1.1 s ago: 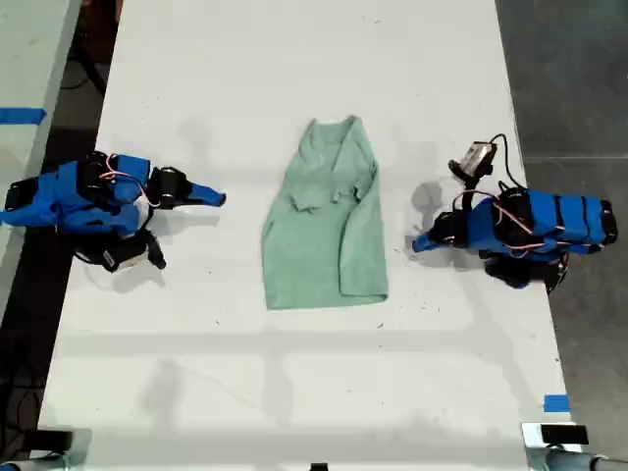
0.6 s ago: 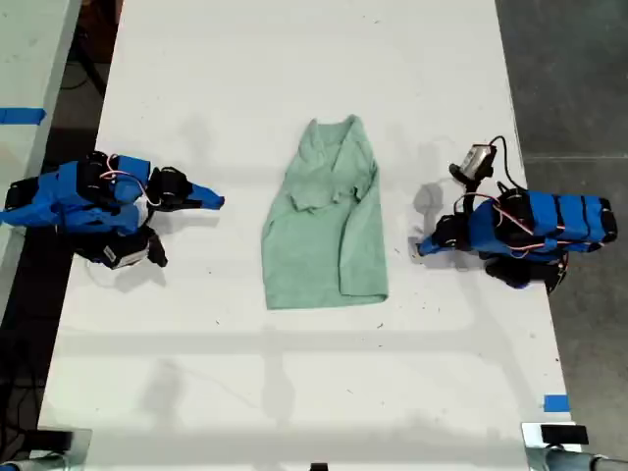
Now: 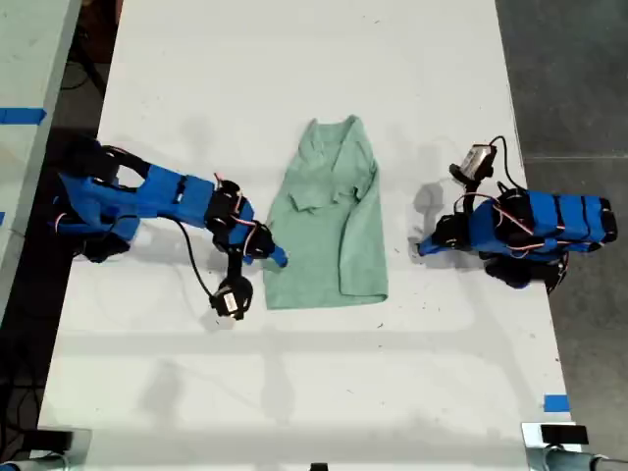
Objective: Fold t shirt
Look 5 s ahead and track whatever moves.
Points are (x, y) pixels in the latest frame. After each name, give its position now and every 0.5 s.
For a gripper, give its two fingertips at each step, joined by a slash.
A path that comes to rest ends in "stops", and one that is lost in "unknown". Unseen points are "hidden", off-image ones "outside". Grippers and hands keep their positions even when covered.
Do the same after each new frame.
robot's left gripper: (266, 261)/(246, 259) (265, 262)/(249, 262) (263, 257)/(262, 257) (268, 253)/(267, 253) (321, 254)/(321, 254) (325, 260)/(306, 256) (289, 212)/(289, 212) (231, 215)/(231, 215) (227, 210)/(227, 210) stops

